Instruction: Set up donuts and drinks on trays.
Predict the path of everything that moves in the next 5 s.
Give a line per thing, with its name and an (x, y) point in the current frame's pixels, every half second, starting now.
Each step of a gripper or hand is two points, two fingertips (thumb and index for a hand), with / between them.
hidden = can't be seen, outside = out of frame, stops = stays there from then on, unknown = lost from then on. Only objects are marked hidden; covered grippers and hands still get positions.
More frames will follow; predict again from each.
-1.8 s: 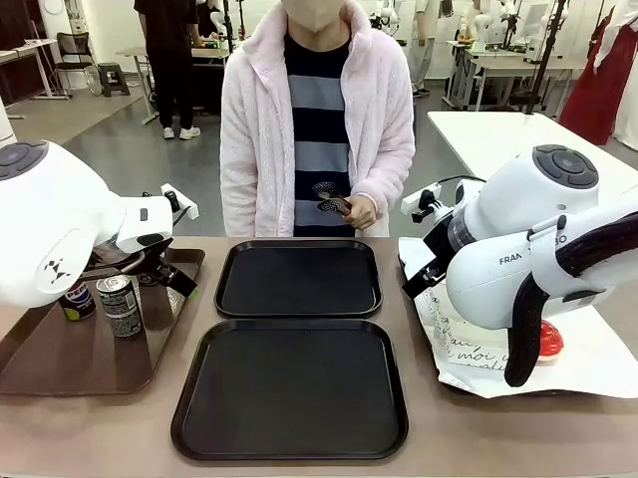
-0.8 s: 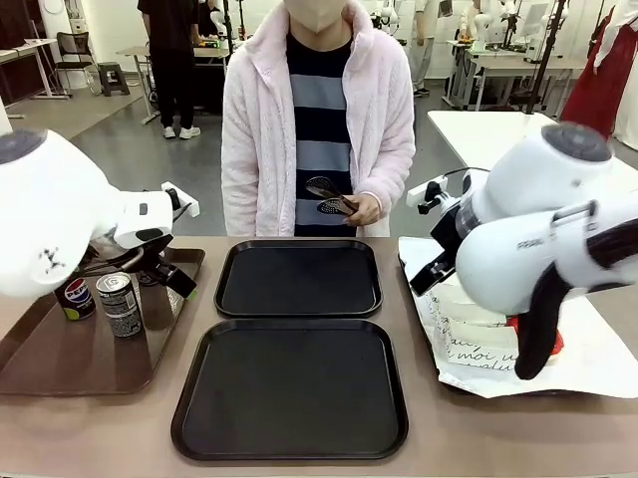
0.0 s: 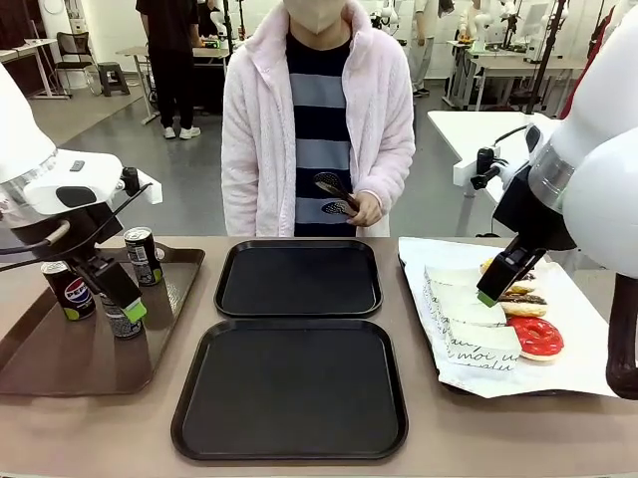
yellow iced donut: (504, 267) (504, 267) (504, 267) (504, 267) (504, 267) (504, 267) (504, 267) (500, 265) (490, 233) (480, 202) (408, 202)
white paper box with script: (455, 284) (455, 284) (455, 284) (455, 284) (455, 284) (455, 284) (455, 284) (455, 284) (449, 279) (444, 275) (385, 258)
metal tongs: (344, 200) (342, 205) (342, 207) (351, 208) (366, 208) (435, 206) (535, 225) (525, 236) (498, 217) (471, 199) (419, 200)
hand on the left: outside outside outside outside outside outside outside outside outside (423, 250)/(418, 264) (365, 234)/(362, 250)
hand on the right: (350, 196)/(347, 221) (347, 200)/(346, 224) (345, 201)/(345, 226) (356, 202)/(357, 225) (374, 203)/(376, 223) (441, 198)/(451, 214) (527, 212)/(554, 222) (524, 222)/(541, 233) (493, 209)/(505, 221) (462, 196)/(470, 209) (418, 197)/(422, 209)
robot's left gripper: (137, 316)/(105, 291) (116, 267)/(81, 272) (30, 227)/(6, 257) outside outside outside outside outside outside outside (92, 241)/(39, 253)
robot's right gripper: (524, 266)/(486, 299) (561, 288)/(523, 281) outside/(636, 214) outside outside stops

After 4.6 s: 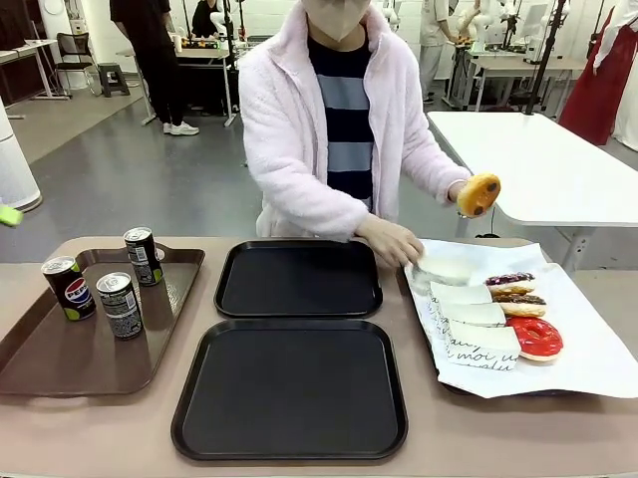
black Pepsi can: (120, 305) (120, 305) (120, 305) (120, 305) (120, 305) (120, 305) (120, 305) (118, 305) (117, 307) (112, 281) (103, 265)
yellow iced donut: (478, 195) (390, 203) (302, 211) (303, 230) (335, 269) (343, 281) stops
white paper box with script: (443, 274) (370, 254) (298, 234) (305, 243) (337, 282) (344, 291) stops
metal tongs: (466, 195) (407, 201) (349, 206) (354, 204) (388, 197) (387, 196) (368, 195) (366, 194) (380, 198) (498, 232) (522, 252)
hand on the left: (423, 250)/(418, 264) (350, 230)/(348, 246) (278, 210)/(278, 229) (285, 220)/(286, 239) (312, 262)/(318, 281) (295, 231)/(290, 242) outside outside outside outside outside
hand on the right: (456, 193)/(463, 207) (408, 198)/(412, 210) (361, 203)/(362, 212) (362, 202)/(364, 213) (380, 195)/(384, 212) (377, 196)/(378, 214) (361, 197)/(359, 216) (359, 197)/(357, 217) (376, 199)/(380, 218) (483, 222)/(506, 233) (511, 238)/(535, 246)
robot's left gripper: (5, 223)/outside (100, 250)/(48, 261) (104, 265)/(50, 275) (104, 259)/(49, 269) (109, 268)/(53, 272) (138, 275)/(83, 279) (140, 286)/(88, 291) (138, 299)/(93, 302) (130, 302)/(108, 303) (131, 280)/(97, 285) (120, 250)/(82, 256)

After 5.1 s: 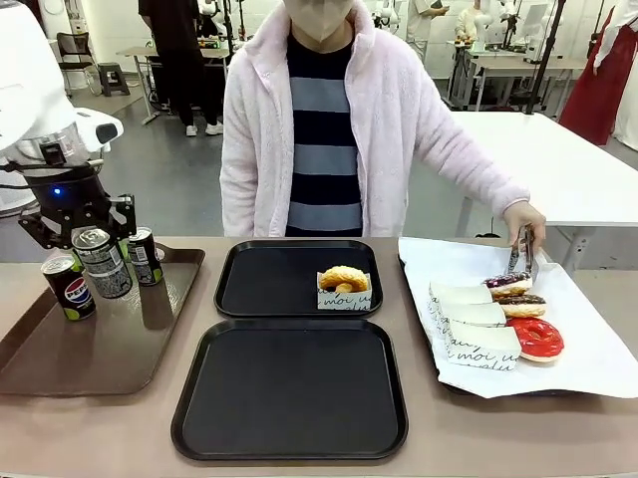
black Pepsi can: (102, 263) (107, 269) (117, 276) (130, 283) (127, 284) (124, 286) (124, 286) (124, 286) (161, 273) (170, 272) (115, 303)
purple iced donut: (507, 285) (500, 261) (472, 207) (460, 197) (398, 187) (337, 176) (321, 193) (304, 209) (321, 308) (345, 393) (344, 393)
white paper box with script: (461, 302) (461, 302) (461, 302) (455, 298) (370, 259) (286, 220) (293, 222) (301, 225) (325, 330) (347, 405) (347, 404)
metal tongs: (521, 255) (504, 244) (460, 206) (450, 202) (407, 190) (364, 178) (362, 176) (361, 174) (390, 192) (407, 195) (387, 196)
hand on the left: outside (294, 221)/(286, 229) (407, 241)/(420, 250) (433, 273)/(428, 286) (350, 237)/(347, 253) (268, 202)/(266, 221) (272, 205)/(272, 224) (276, 208)/(277, 227) (297, 298)/(294, 324) (322, 372)/(314, 405) (300, 259)/(297, 272)
hand on the right: (511, 241)/(535, 248) (496, 233)/(515, 239) (448, 200)/(459, 214) (440, 198)/(447, 213) (411, 189)/(413, 205) (382, 179)/(380, 196) (380, 181)/(378, 198) (377, 183)/(376, 201) (382, 193)/(385, 209) (392, 192)/(398, 208) (380, 199)/(383, 214)
robot's left gripper: (121, 254)/(84, 260) (125, 260)/(89, 266) (135, 269)/(100, 274) (148, 275)/(113, 278) (149, 275)/(114, 277) (143, 279)/(108, 282) (143, 280)/(108, 282) (143, 279)/(107, 281) (177, 268)/(145, 269) (185, 268)/(153, 269) (136, 298)/(100, 295)

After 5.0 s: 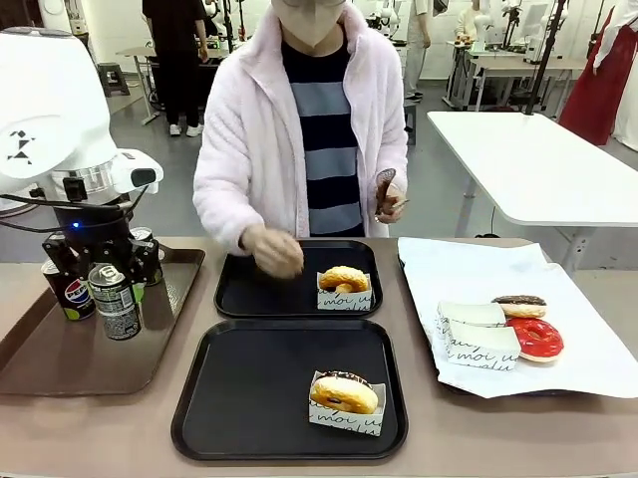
black Pepsi can: (115, 303) (170, 284) (224, 270) (242, 267) stops
chocolate iced donut: (519, 306) (519, 306) (519, 306) (519, 306) (519, 306) (519, 306) (507, 273) (491, 233) (451, 215) (446, 197) (439, 186)
white paper box with script: (471, 322) (471, 322) (471, 322) (471, 322) (471, 322) (471, 322) (471, 322) (471, 322) (471, 322) (471, 322) (420, 278)
metal tongs: (387, 196) (362, 192) (363, 193) (382, 202) (492, 224) (550, 254) (532, 242) (499, 220) (445, 211) (433, 207) (429, 202)
hand on the left: (300, 259)/(297, 272) (288, 212)/(288, 220) (290, 200)/(290, 207) (293, 201)/(293, 208) (307, 202)/(307, 209) (312, 201)/(312, 208) (310, 201)/(310, 208) (307, 201)/(307, 208) (346, 212)/(347, 218) (424, 279)/(426, 291) (400, 257)/(394, 274)
hand on the right: (380, 199)/(383, 214) (358, 196)/(360, 212) (361, 195)/(364, 212) (382, 200)/(389, 217) (485, 213)/(511, 230) (549, 238)/(572, 257) (529, 229)/(549, 245) (490, 211)/(509, 223) (434, 205)/(445, 219) (418, 203)/(426, 219) (415, 203)/(422, 218)
robot's left gripper: (136, 298)/(100, 295) (178, 281)/(147, 279) (250, 253)/(223, 254) (260, 257)/(235, 257) (260, 264)/(228, 264) (263, 260)/(220, 259) (249, 260)/(200, 255) (196, 282)/(146, 280) (207, 278)/(157, 274) (205, 277)/(156, 273) (114, 225)/(61, 229)

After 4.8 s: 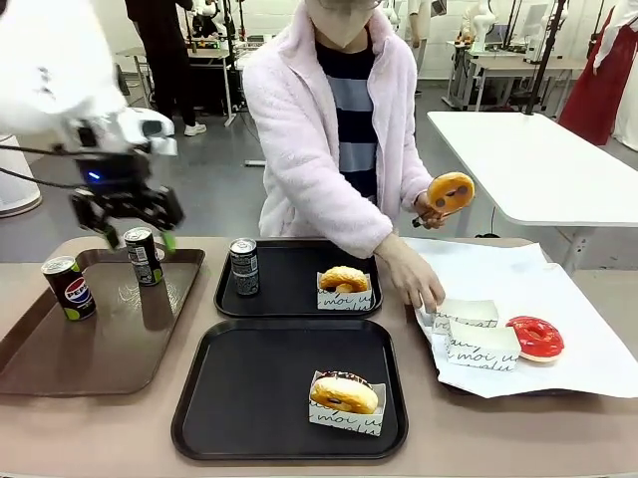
chocolate iced donut: (451, 193) (422, 176) (320, 185) (300, 207) (323, 225) (338, 242) (340, 249) stops
white paper box with script: (465, 319) (353, 217) (295, 226) (299, 221) (322, 237) (337, 252) (340, 258) stops
metal tongs: (435, 206) (420, 195) (353, 189) (346, 196) (377, 189) (393, 186) (375, 193) (363, 201) (384, 208) (459, 248) (516, 276)
hand on the left: (441, 294)/(434, 310) (340, 202)/(334, 221) (277, 207)/(277, 224) (279, 201)/(282, 219) (302, 222)/(307, 236) (312, 236)/(314, 250) (284, 222)/(281, 235) (259, 205)/(258, 213) (260, 204)/(259, 212) (267, 202)/(264, 210) (276, 199)/(273, 207)
hand on the right: (419, 203)/(427, 219) (411, 202)/(416, 216) (373, 187)/(370, 202) (354, 190)/(357, 200) (373, 190)/(374, 203) (381, 191)/(382, 207) (366, 198)/(367, 214) (356, 203)/(356, 219) (372, 204)/(376, 220) (438, 232)/(453, 244) (491, 259)/(513, 269)
robot's left gripper: (165, 247)/(114, 247) (82, 211)/(29, 217) (72, 227)/(21, 230) (72, 227)/(21, 230) (69, 240)/(19, 241) (73, 255)/(26, 258) (80, 265)/(35, 267) (88, 273)/(44, 274) (88, 280)/(55, 280) (84, 283)/(61, 283) (82, 284)/(55, 284)

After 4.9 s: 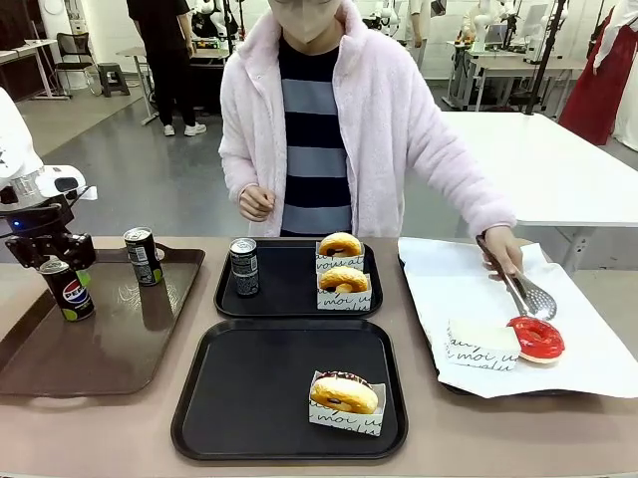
black Pepsi can: (67, 291) (31, 279) (28, 280) (54, 296) (94, 327) (110, 346) (145, 342) (180, 339) (134, 355) (120, 360) (197, 342)
red iced donut: (535, 340) (521, 283) (493, 237) (475, 202) (426, 188) (330, 195) (339, 250) (348, 305) (348, 339) stops
white paper box with script: (482, 346) (482, 346) (482, 346) (478, 321) (419, 263) (318, 229) (332, 277) (345, 324) (347, 351) stops
metal tongs: (519, 282) (500, 254) (470, 226) (450, 203) (424, 190) (373, 180) (392, 177) (412, 173) (417, 174) (403, 180) (386, 185)
hand on the left: (273, 200)/(270, 208) (287, 194)/(283, 202) (382, 264)/(389, 276) (450, 302)/(460, 317) (396, 254)/(401, 272) (295, 213)/(302, 234) (309, 255)/(311, 279) (322, 297)/(320, 324) (324, 285)/(321, 307) (303, 217)/(299, 230) (274, 197)/(270, 205)
hand on the right: (494, 263)/(516, 274) (476, 243)/(499, 251) (446, 218)/(467, 225) (427, 198)/(446, 206) (417, 190)/(429, 200) (394, 186)/(395, 198) (401, 185)/(403, 198) (407, 184)/(412, 198) (407, 185)/(411, 200) (391, 189)/(392, 206) (373, 191)/(373, 208)
robot's left gripper: (83, 283)/(57, 283) (53, 276)/(24, 275) (39, 269)/(7, 268) (79, 285)/(51, 281) (119, 336)/(95, 324) (122, 344)/(99, 332) (181, 325)/(157, 315) (243, 319)/(220, 311) (123, 365)/(100, 350) (119, 362)/(97, 346) (234, 337)/(209, 326)

